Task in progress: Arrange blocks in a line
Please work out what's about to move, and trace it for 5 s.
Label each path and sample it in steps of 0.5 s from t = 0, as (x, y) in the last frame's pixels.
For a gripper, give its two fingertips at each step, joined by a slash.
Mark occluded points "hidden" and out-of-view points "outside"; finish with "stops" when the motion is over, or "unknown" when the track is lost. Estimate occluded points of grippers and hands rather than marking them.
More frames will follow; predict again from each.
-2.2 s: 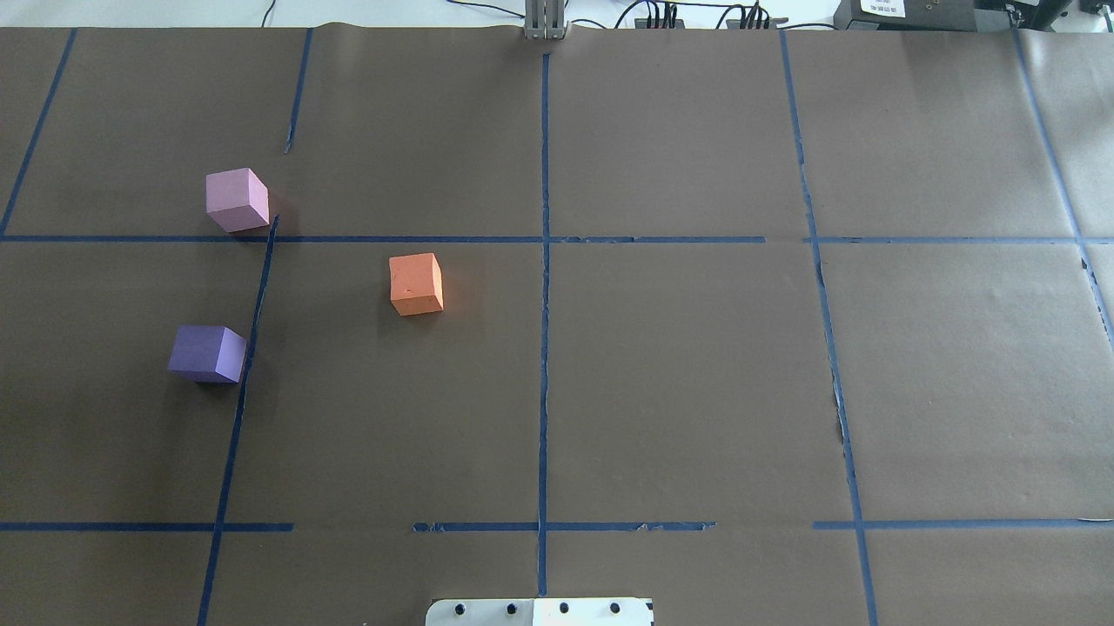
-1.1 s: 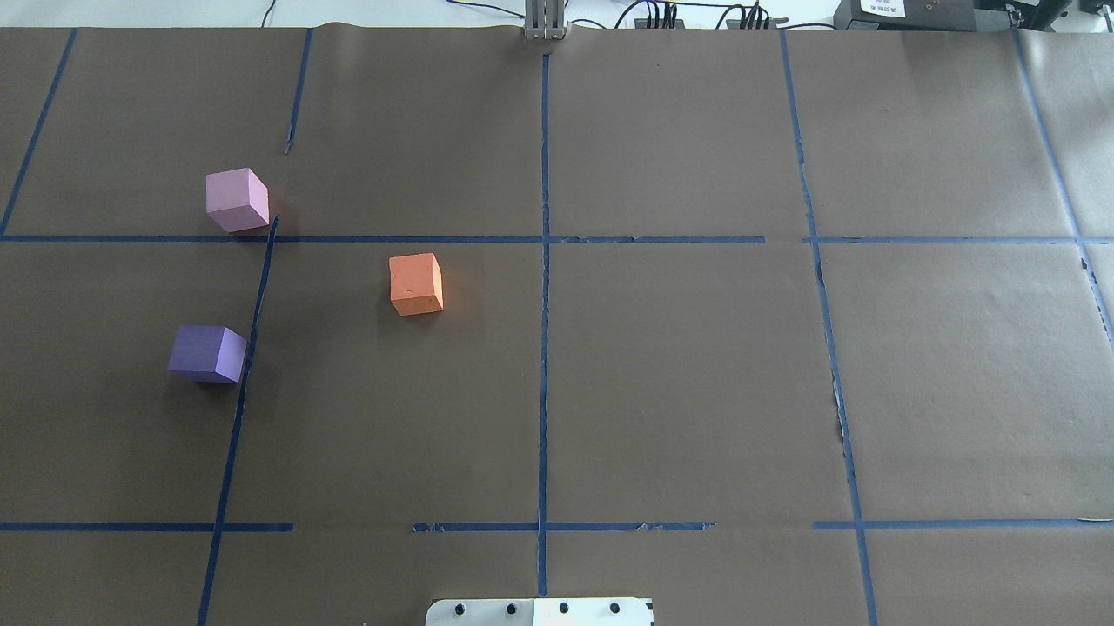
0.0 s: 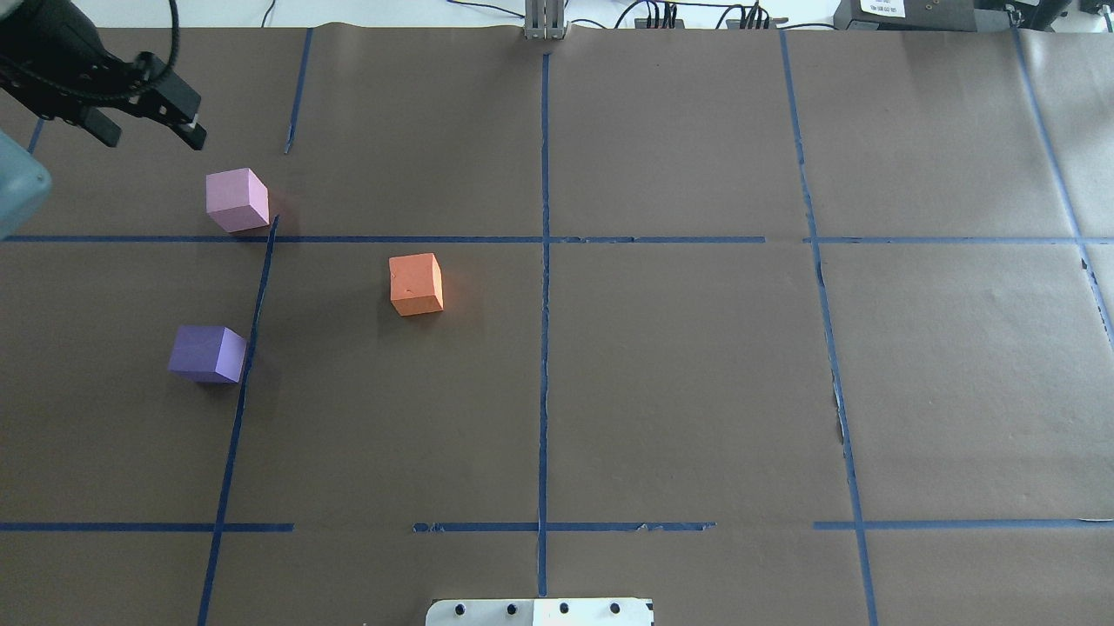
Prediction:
orange block: (416, 283) (416, 283) (416, 283) (416, 283) (416, 283) (416, 283) (417, 284) (416, 278) (399, 252) (348, 238) (263, 231)
robot's left gripper: (119, 139)/(199, 144) (261, 206)/(337, 207) (317, 247)/(388, 244) (356, 258)/(424, 251) (374, 269)/(439, 260) (381, 286)/(445, 278) (384, 285)/(445, 278) (396, 282)/(437, 277) (389, 253)/(430, 247) (323, 220)/(363, 218) (247, 226)/(285, 225)

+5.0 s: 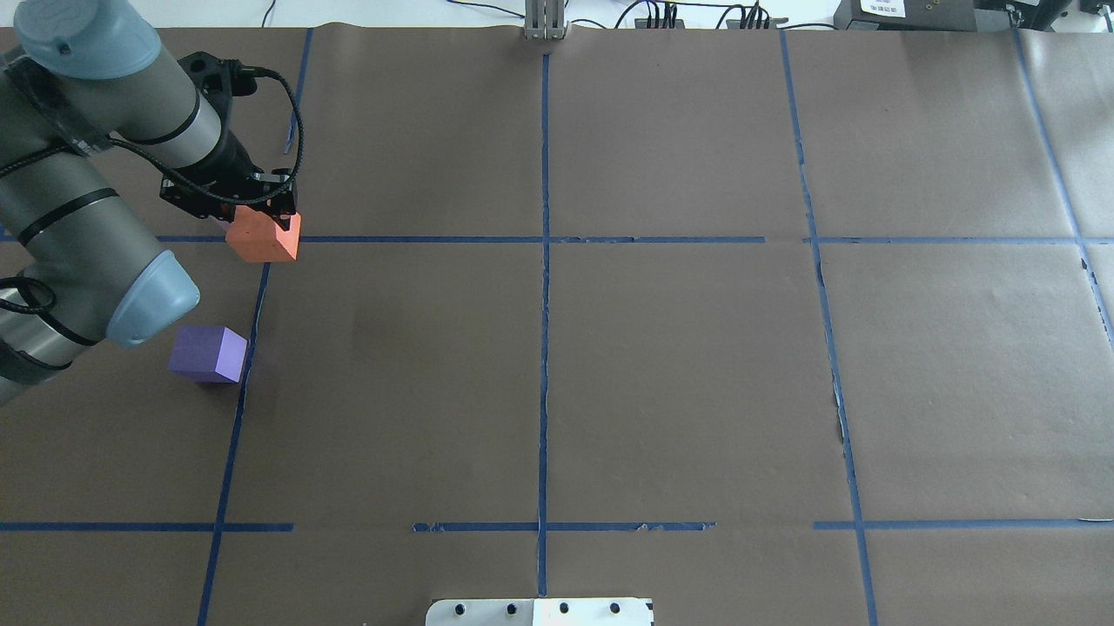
orange block: (263, 231) (248, 245) (233, 258) (225, 267) stops
robot's left gripper: (247, 226)/(285, 225) (224, 245)/(261, 244) (218, 254)/(254, 253) (202, 267)/(237, 266) (200, 269)/(234, 269) (180, 266)/(243, 267) (178, 245)/(243, 247) (88, 155)/(165, 164) outside outside outside

